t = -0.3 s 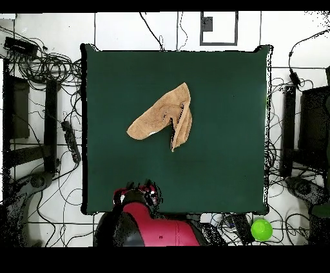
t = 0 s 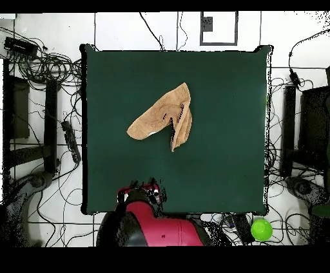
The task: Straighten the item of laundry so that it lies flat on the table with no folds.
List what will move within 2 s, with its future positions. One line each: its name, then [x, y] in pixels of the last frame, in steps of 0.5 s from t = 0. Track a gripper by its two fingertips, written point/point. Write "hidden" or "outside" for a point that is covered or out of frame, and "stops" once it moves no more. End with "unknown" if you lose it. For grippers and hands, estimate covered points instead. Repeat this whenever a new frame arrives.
gripper: [139, 180]/[151, 179] [147, 181]/[158, 178] [140, 175]/[151, 170] [125, 185]/[133, 177] [106, 201]/[110, 191]

